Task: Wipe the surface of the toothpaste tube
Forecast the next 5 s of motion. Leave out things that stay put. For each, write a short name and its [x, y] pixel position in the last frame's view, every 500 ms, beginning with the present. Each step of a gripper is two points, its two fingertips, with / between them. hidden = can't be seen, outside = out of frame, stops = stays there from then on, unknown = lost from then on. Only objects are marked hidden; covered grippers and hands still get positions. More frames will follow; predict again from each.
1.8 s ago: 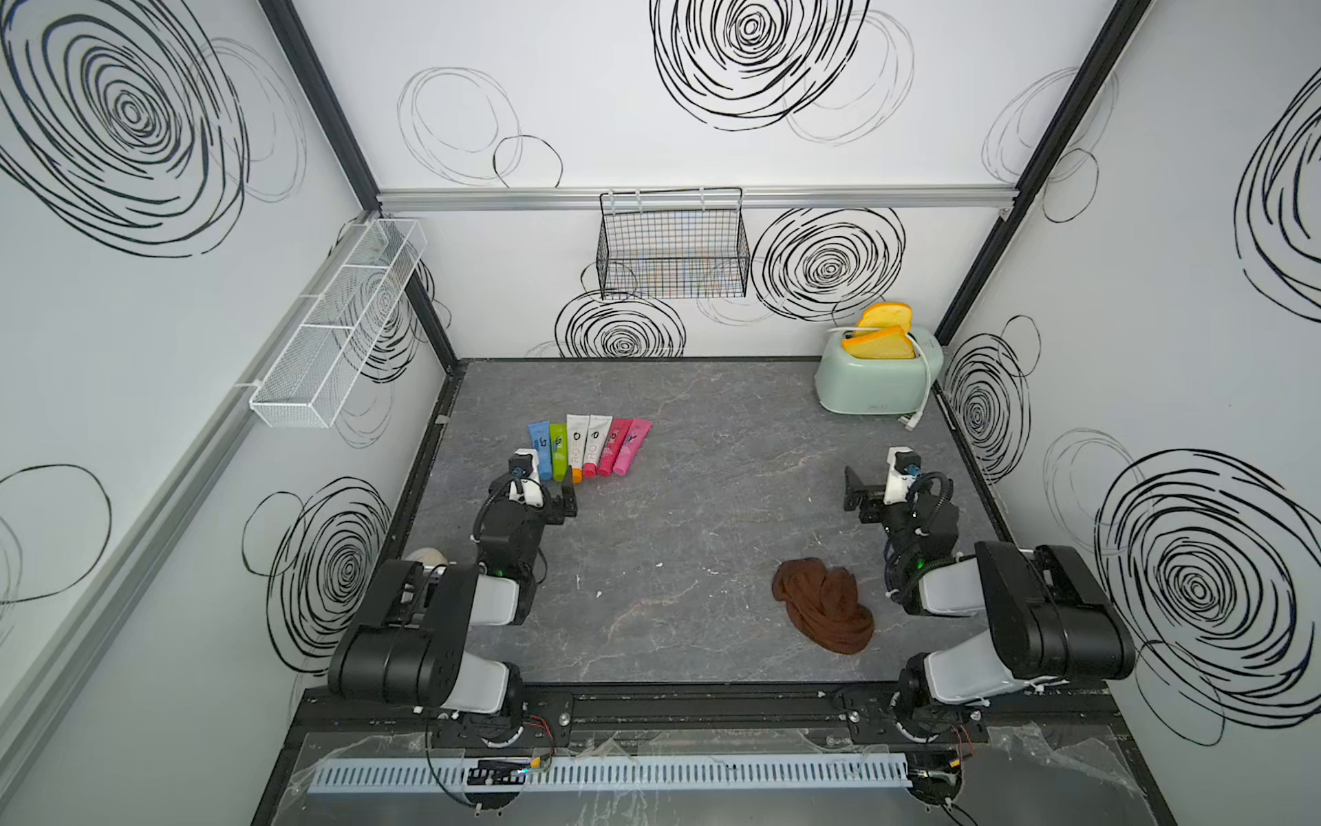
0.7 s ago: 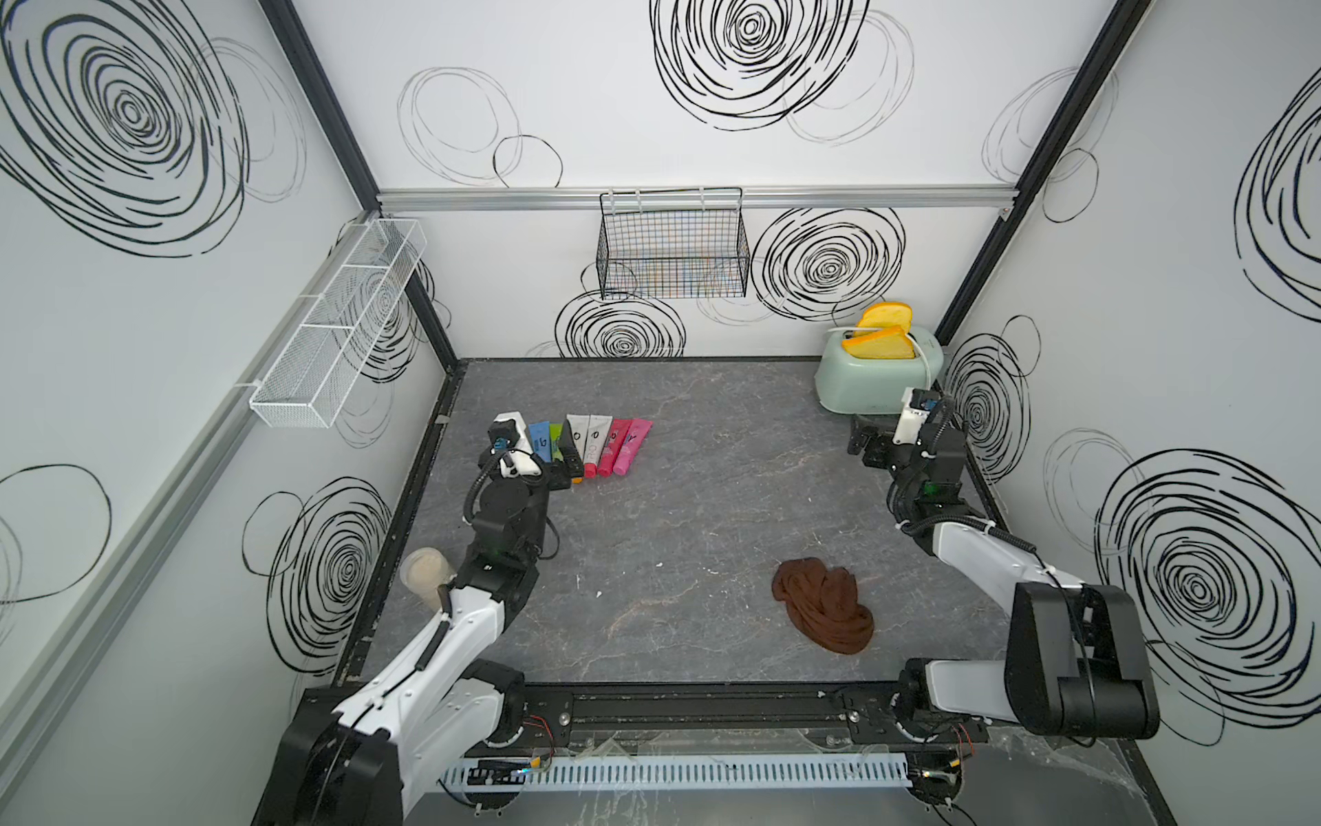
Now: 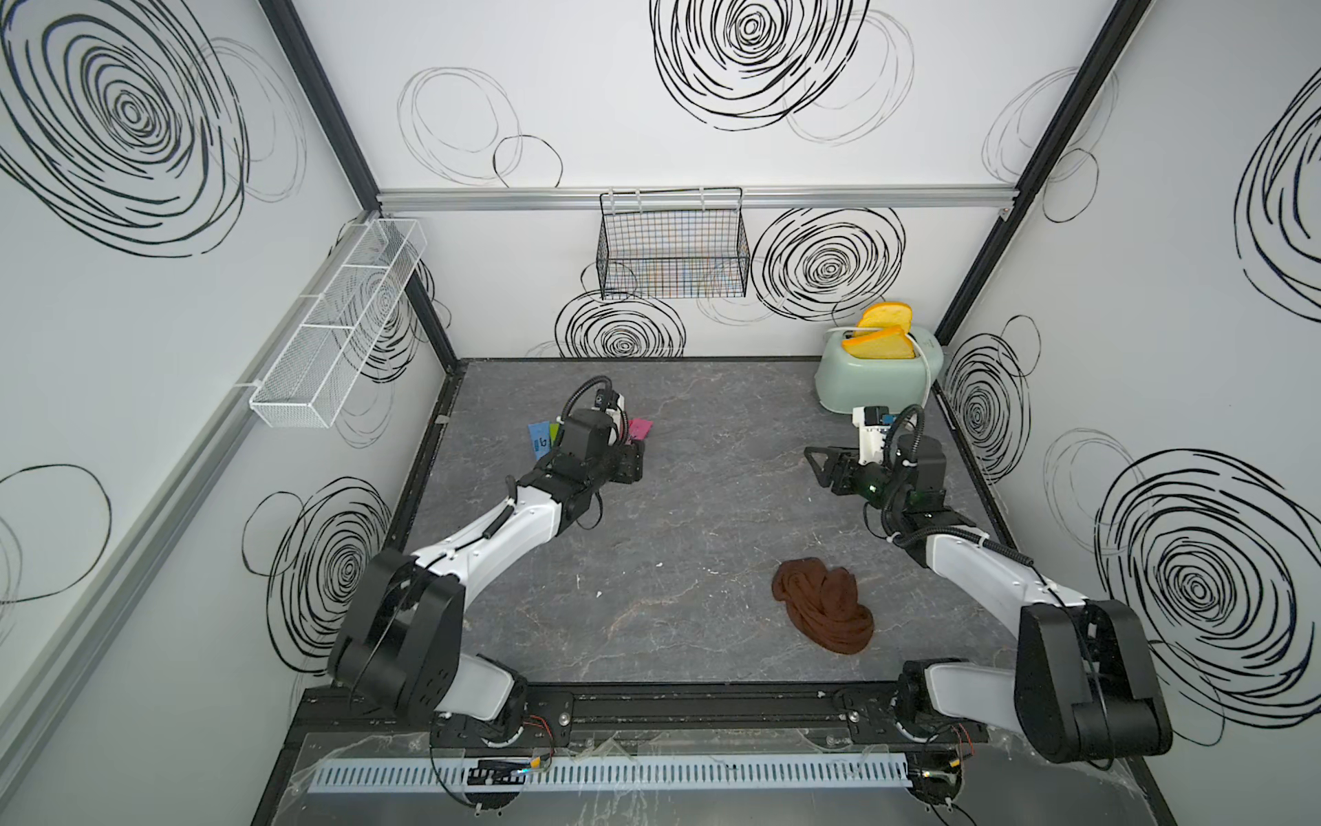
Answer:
pink toothpaste tube: [632, 446] [632, 446] [632, 446] [632, 446] hidden [646, 460] [685, 518] [703, 558] stops
brown cloth: [824, 603] [824, 603] [824, 603] [824, 603] [824, 603] [824, 603] [824, 603] [824, 603] [824, 603] [808, 592] [797, 582]
robot's left gripper: [610, 443]/[644, 448] [621, 456]/[646, 461] [619, 458]/[642, 463] [617, 462]/[646, 468] [624, 464]/[648, 469] [630, 467]/[642, 470] [666, 548]/[678, 555] [666, 584]/[687, 598] [661, 591]/[688, 610] [667, 608]/[683, 619] [663, 595]/[692, 620]
robot's right gripper: [805, 450]/[827, 450] [797, 461]/[813, 461] [794, 463]/[810, 463] [794, 463]/[810, 463] [792, 463]/[808, 462] [786, 453]/[802, 452] [767, 512]/[788, 510] [778, 587]/[801, 586] [779, 598]/[800, 597] [774, 569]/[776, 569] [746, 546]/[748, 546]

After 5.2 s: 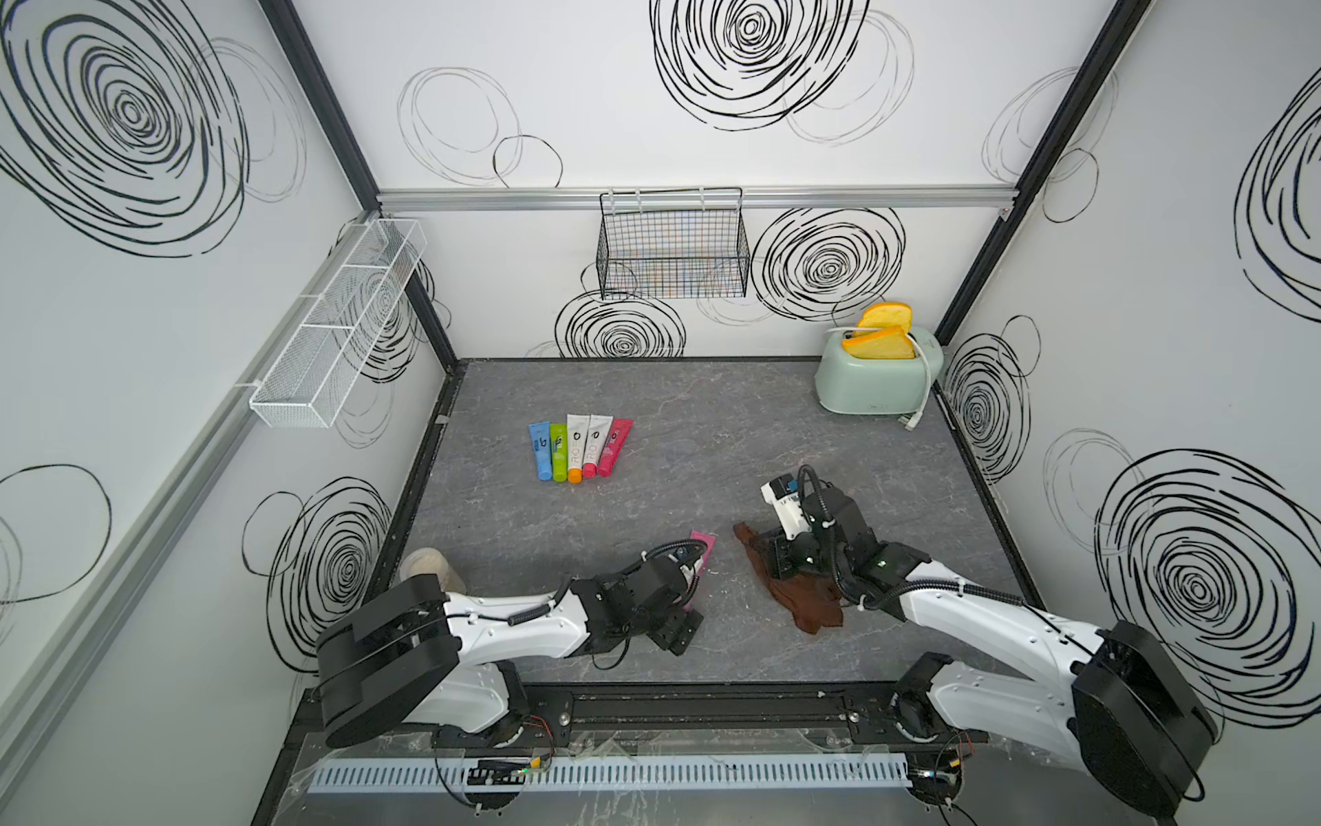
robot's left gripper: [663, 592]/[700, 623] [674, 594]/[690, 607] [683, 590]/[695, 602] stops
robot's right gripper: [752, 542]/[754, 541] [759, 540]/[762, 539] [749, 550]/[751, 549] [728, 569]/[730, 568] [718, 568]/[719, 567] [740, 548]/[742, 548] [726, 571]/[728, 571] [737, 562]/[739, 562] [722, 572]/[723, 572] [745, 555]/[747, 555] [713, 573]/[714, 572]

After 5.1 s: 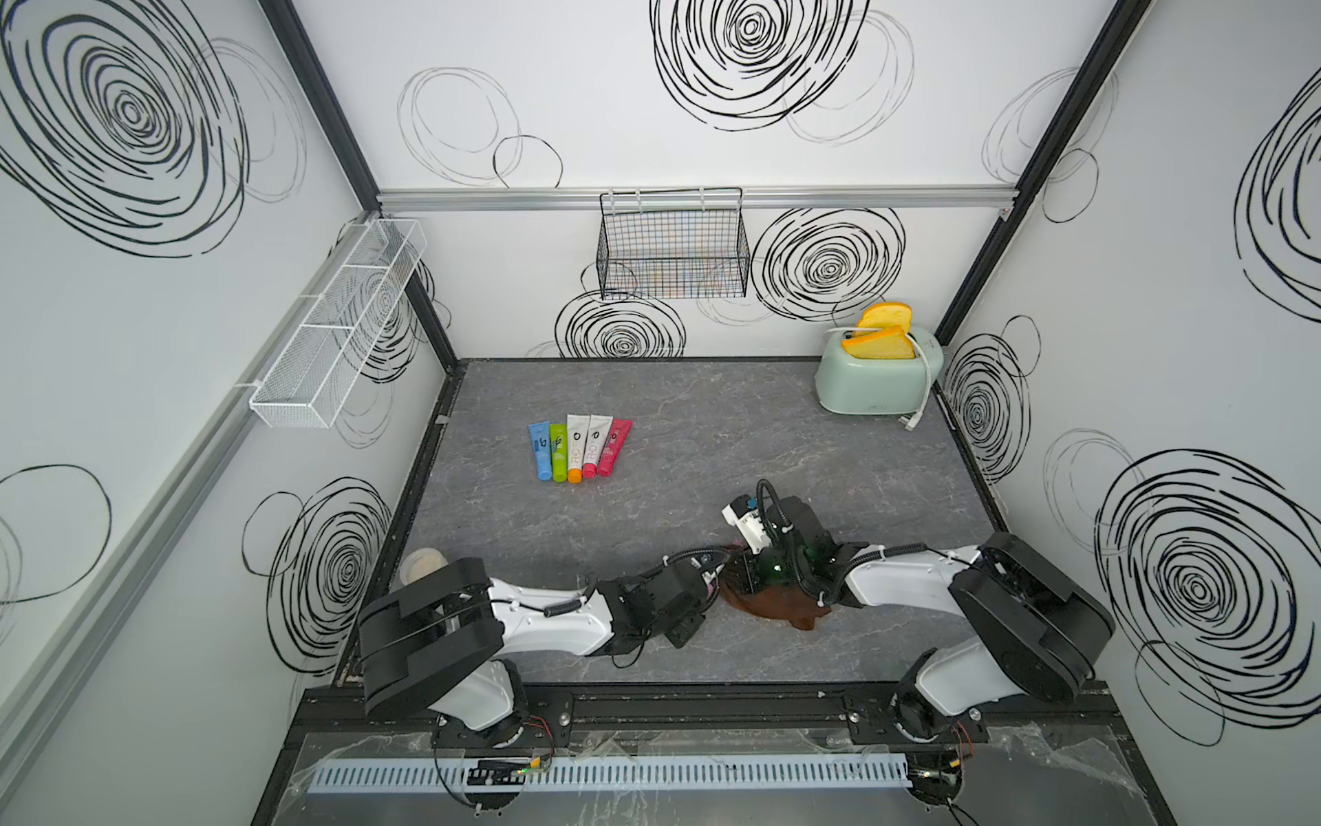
robot's left gripper: [689, 594]/[700, 606] [689, 593]/[701, 605] [690, 592]/[702, 604] [688, 595]/[699, 607] [692, 592]/[703, 604] [691, 594]/[702, 607] [688, 590]/[706, 610] [691, 549]/[717, 564] [705, 554]/[721, 562] [703, 572]/[715, 578] [714, 576]/[715, 576]
robot's right gripper: [717, 569]/[719, 568] [733, 555]/[734, 555] [728, 560]/[730, 559] [727, 563]/[729, 562] [742, 558]/[744, 558] [721, 587]/[723, 586] [768, 543]/[770, 543] [767, 547]/[769, 547] [760, 552]/[762, 551] stops

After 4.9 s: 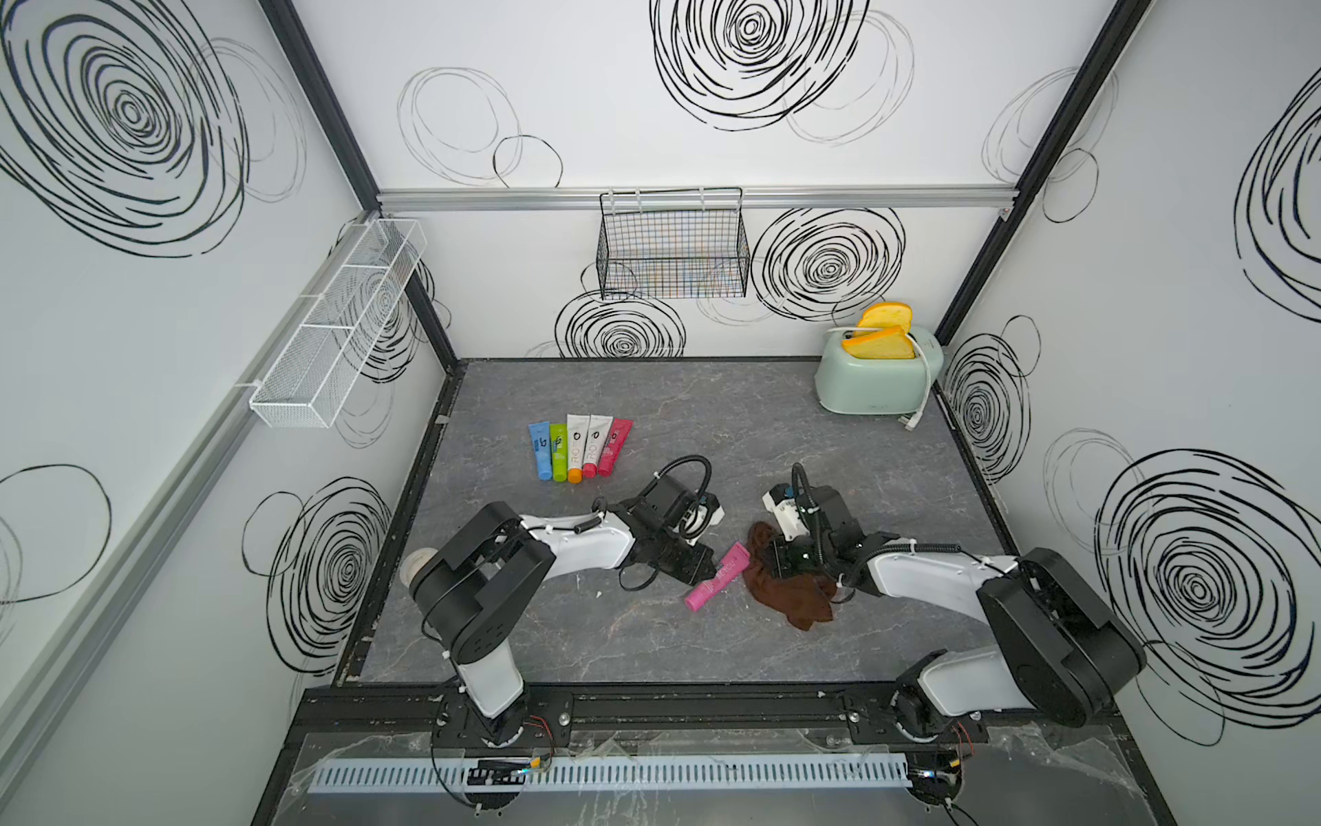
pink toothpaste tube: [720, 574] [714, 566] hidden [685, 528] [692, 537] [694, 539] [694, 539] [708, 547] [715, 569] stops
robot's left gripper: [713, 575]/[714, 576] [704, 565]/[705, 565] [678, 519]/[679, 520] [682, 539]/[683, 540] [688, 548]/[705, 566] [631, 536]/[668, 552] [658, 561]/[676, 571] [677, 573]/[689, 582] [685, 586]/[696, 597] stops
robot's right gripper: [756, 555]/[758, 554] [760, 549]/[762, 548] [780, 539]/[782, 538] [778, 541]/[780, 541] [778, 542]/[780, 542] [777, 543]/[779, 542] [776, 541]/[778, 541] [765, 533]/[767, 532] [738, 547]/[740, 546] [716, 578]/[718, 577] [743, 557]/[744, 557]

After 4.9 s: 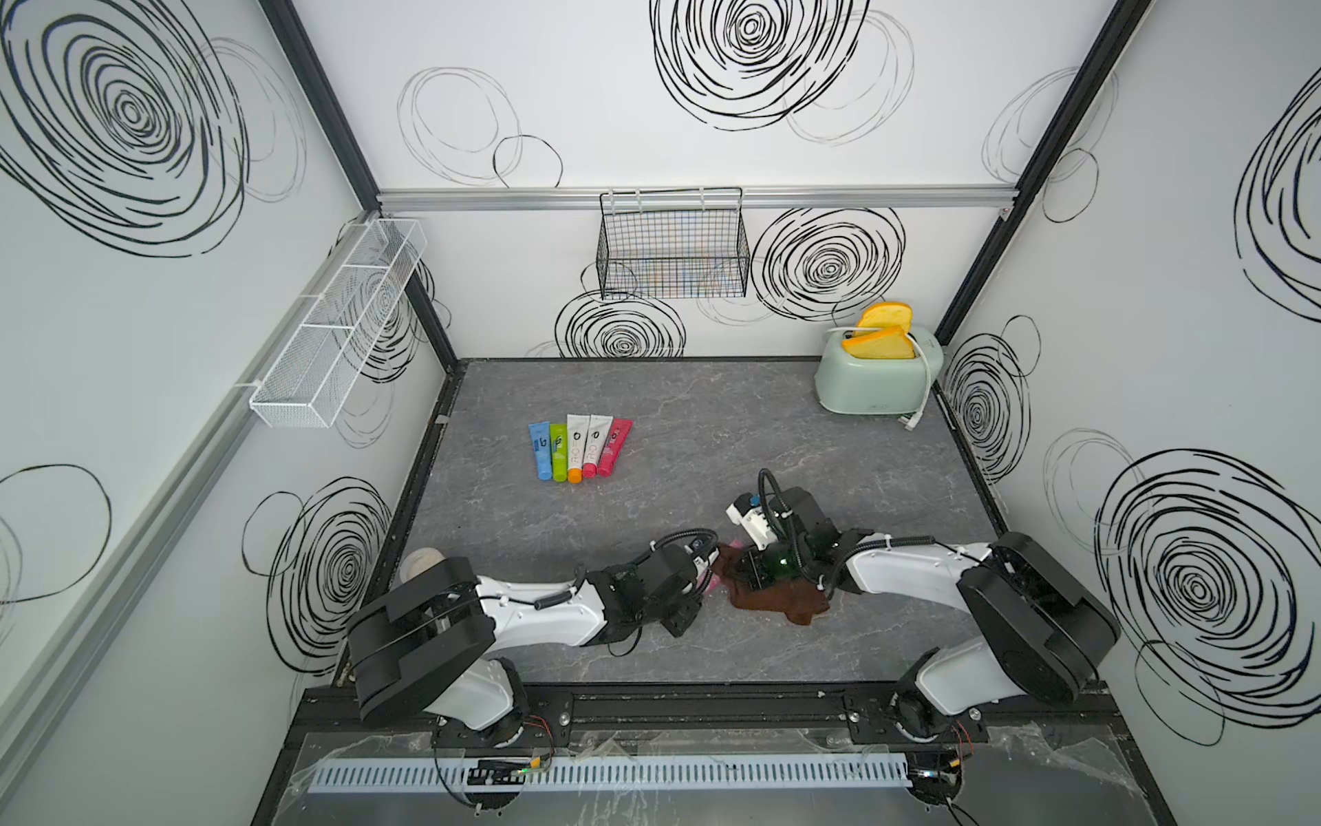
pink toothpaste tube: [718, 570] [718, 570] [718, 570] [720, 568] [722, 567] [721, 567] [715, 573] [708, 510] [748, 492] [784, 491] [788, 493]
robot's left gripper: [690, 588]/[701, 599] [690, 587]/[701, 599] [691, 590]/[702, 601] [692, 589]/[703, 600] [690, 591]/[701, 602] [692, 588]/[703, 599] [691, 589]/[702, 600] [673, 541]/[686, 547] [731, 502]/[744, 505] [768, 510]/[789, 513] [781, 513]/[805, 515]
robot's right gripper: [726, 570]/[728, 570] [741, 554]/[743, 554] [721, 579]/[722, 578] [744, 554]/[746, 554] [712, 579]/[713, 578] [747, 551]/[748, 551] [723, 580]/[725, 579] [763, 566]/[765, 566] [763, 598]/[764, 598] stops

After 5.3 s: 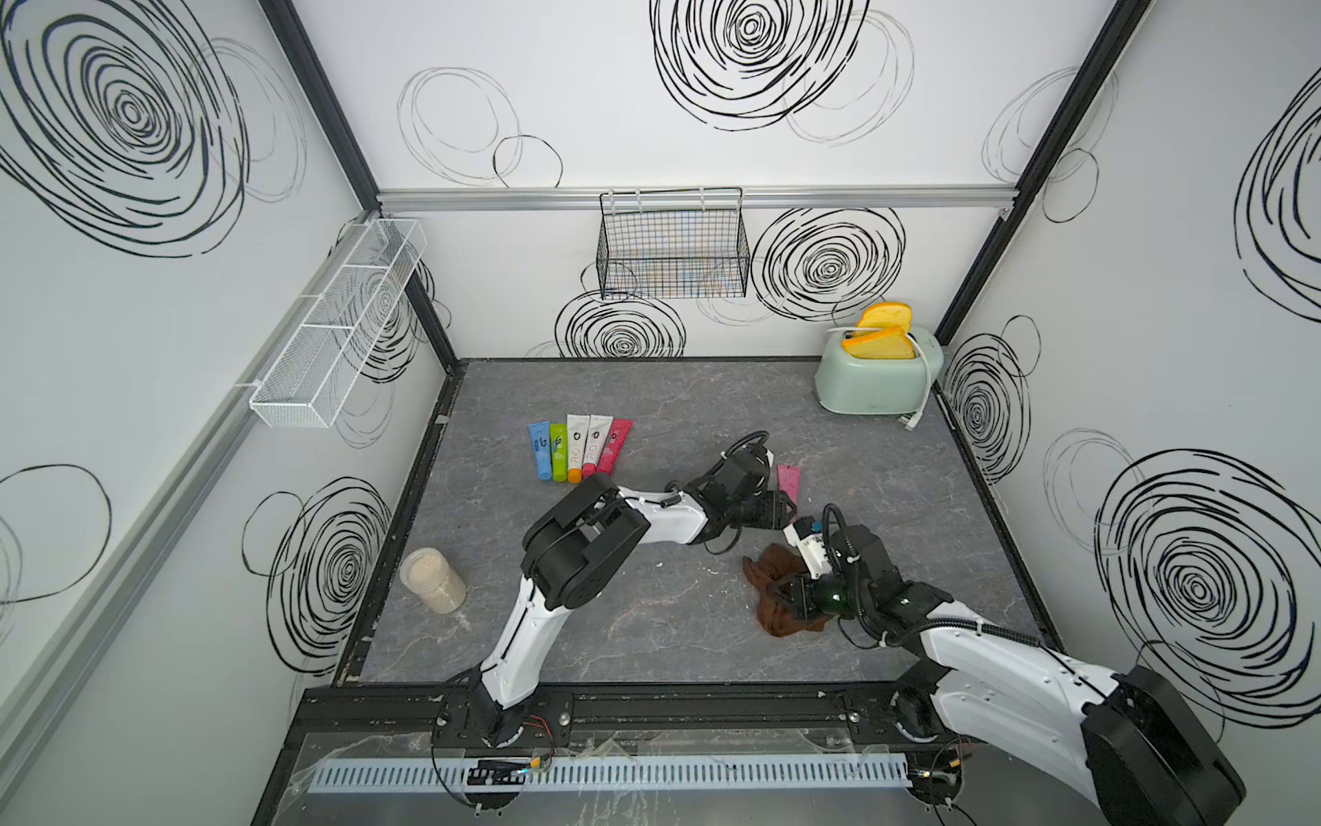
red toothpaste tube: [613, 446] [613, 446] [613, 446] [613, 446] [613, 446] [625, 460] [655, 495] [686, 529] [701, 559] [705, 582] [702, 586]
robot's left gripper: [771, 508]/[797, 510] [659, 415]/[691, 419] [600, 436]/[622, 440] [600, 447]/[618, 450] [605, 457]/[622, 460] [611, 468]/[630, 472] [618, 467]/[631, 470] [660, 537]/[673, 545] [671, 600]/[684, 611] stops
robot's right gripper: [768, 590]/[770, 590] [765, 562]/[766, 562] [759, 571]/[760, 571] [757, 576]/[758, 576] [757, 577]/[758, 576] [757, 576]/[758, 576] [757, 576]/[759, 576] [752, 546]/[754, 545] [741, 544]/[743, 544] [725, 561]/[726, 561] [712, 564]/[714, 563]

